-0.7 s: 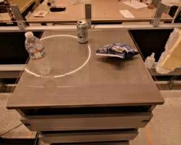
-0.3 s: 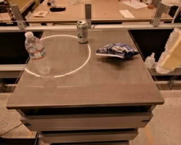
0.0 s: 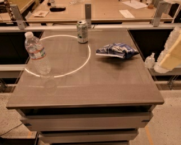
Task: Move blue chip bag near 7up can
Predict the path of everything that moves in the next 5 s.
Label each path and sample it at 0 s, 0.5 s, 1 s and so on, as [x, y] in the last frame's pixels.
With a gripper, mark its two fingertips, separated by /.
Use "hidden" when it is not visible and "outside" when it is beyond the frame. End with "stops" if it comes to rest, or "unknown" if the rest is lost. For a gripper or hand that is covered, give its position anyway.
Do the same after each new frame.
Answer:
robot gripper: [158, 70]/[166, 0] [154, 69]/[172, 0] [150, 67]/[173, 7] [148, 66]/[171, 16] [145, 64]/[169, 26] [139, 66]/[159, 30] [137, 68]/[154, 32] [136, 69]/[152, 32] [133, 69]/[151, 30] [131, 68]/[150, 31] [125, 67]/[145, 33]

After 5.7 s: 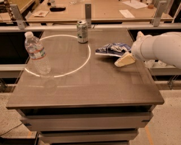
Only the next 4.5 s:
blue chip bag: [117, 50] [114, 50] [112, 50] [109, 49] [105, 47] [101, 46] [95, 44] [90, 42] [87, 41] [87, 42]
robot gripper: [117, 64]/[139, 33] [113, 63]/[132, 37] [111, 58]/[124, 42] [111, 53]/[117, 45] [108, 51]/[112, 43] [104, 48]/[107, 42] [98, 46]/[101, 40] [92, 44]/[95, 37] [89, 43]/[92, 37] [89, 44]/[92, 37]

